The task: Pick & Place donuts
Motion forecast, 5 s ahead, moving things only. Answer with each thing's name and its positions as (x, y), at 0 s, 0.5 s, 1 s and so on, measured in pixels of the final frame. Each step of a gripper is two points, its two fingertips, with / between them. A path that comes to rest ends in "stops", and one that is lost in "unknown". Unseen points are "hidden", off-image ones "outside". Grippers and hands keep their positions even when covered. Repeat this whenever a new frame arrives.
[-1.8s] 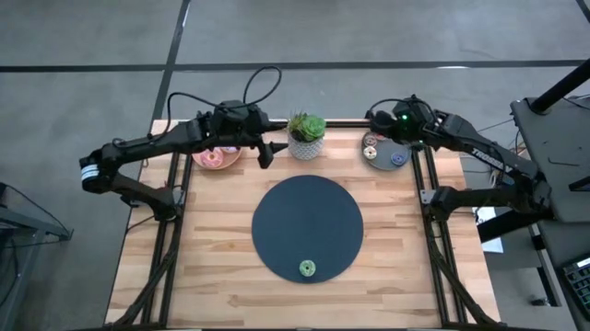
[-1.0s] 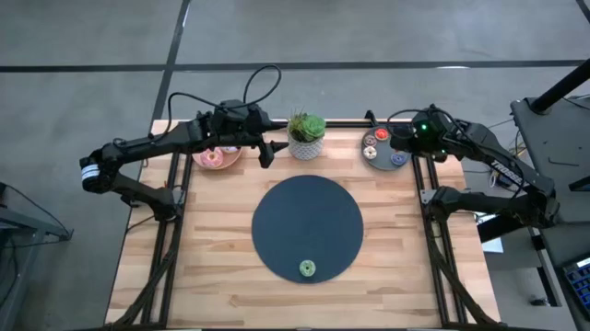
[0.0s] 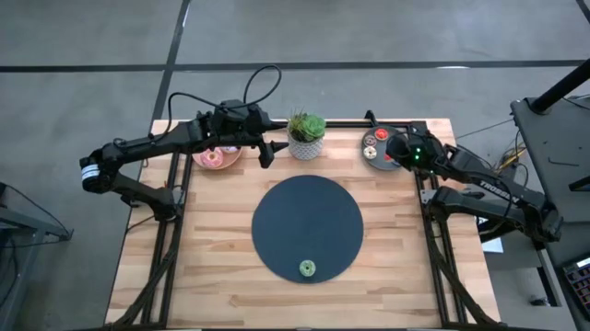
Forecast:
small red donut: (390, 156) (390, 155) (391, 149) (390, 138) (391, 142) (388, 144) stops
robot's right gripper: (391, 155)/(393, 156) (388, 153)/(390, 155) (392, 149)/(393, 151) (392, 139)/(393, 141) (395, 143)/(395, 145) (387, 145)/(387, 147) stops

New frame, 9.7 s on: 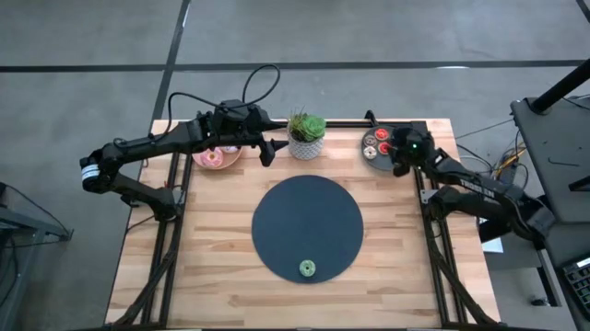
robot's left gripper: (282, 125)/(289, 139) (282, 125)/(289, 140) (281, 128)/(287, 142) (285, 143)/(289, 158) (284, 144)/(289, 157) (281, 156)/(282, 160) (269, 166)/(269, 166) (261, 170)/(261, 170) stops
robot's right gripper: (386, 141)/(386, 146) (376, 143)/(377, 146) (372, 153)/(372, 154) (375, 160)/(372, 161) (379, 152)/(375, 150) (366, 160)/(362, 157) (342, 191)/(340, 186) (333, 222)/(331, 216) (325, 247)/(323, 239) (321, 264)/(316, 245) (316, 282)/(308, 263)

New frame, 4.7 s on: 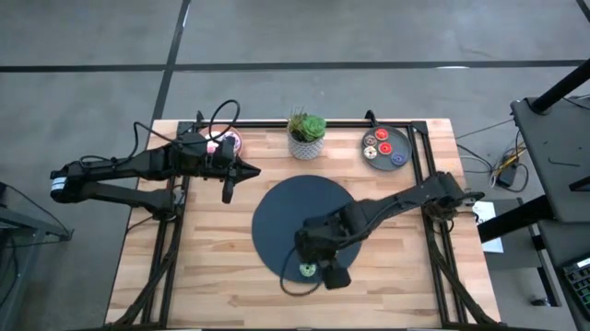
robot's right gripper: (319, 273)/(312, 253) (314, 281)/(308, 263) (309, 277)/(303, 259) (310, 278)/(306, 261) (309, 276)/(304, 260) (309, 278)/(304, 261) (309, 277)/(304, 262) (310, 275)/(306, 262) (310, 275)/(306, 263) (310, 274)/(307, 262) (312, 259)/(311, 246)

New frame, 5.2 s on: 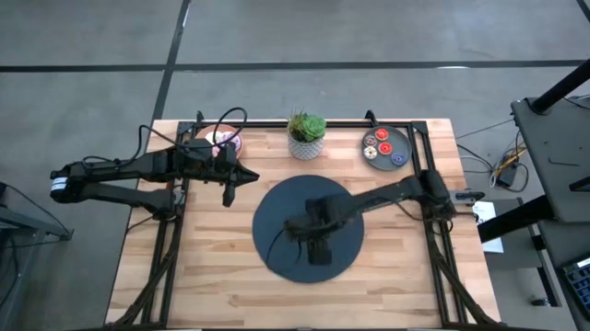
robot's right gripper: (312, 245)/(311, 233) (331, 200)/(334, 189) (352, 171)/(358, 162) (367, 160)/(375, 154) (373, 161)/(381, 155) (376, 159)/(385, 154) (378, 159)/(388, 157) (380, 163)/(390, 162) stops

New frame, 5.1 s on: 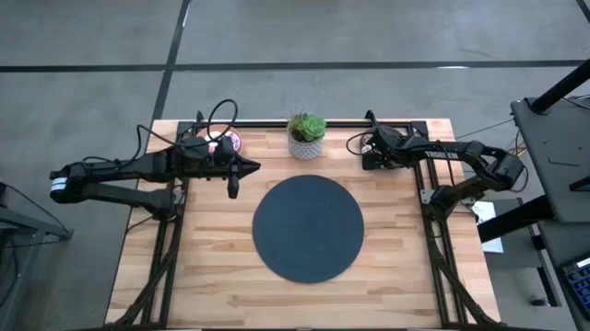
robot's left gripper: (260, 164)/(260, 164) (260, 164)/(260, 164) (260, 164)/(260, 164) (260, 164)/(260, 164) (260, 164)/(260, 164) (260, 164)/(260, 164) (258, 165)/(258, 165) (252, 168)/(252, 168) (247, 175)/(247, 175) (246, 179)/(246, 179) (240, 181)/(240, 181)
robot's right gripper: (376, 163)/(388, 162) (370, 159)/(384, 158) (373, 140)/(382, 139) (372, 143)/(375, 142) (364, 151)/(364, 151) (363, 147)/(363, 147) (360, 166)/(360, 166) (361, 181)/(361, 181) (370, 185)/(370, 185) stops

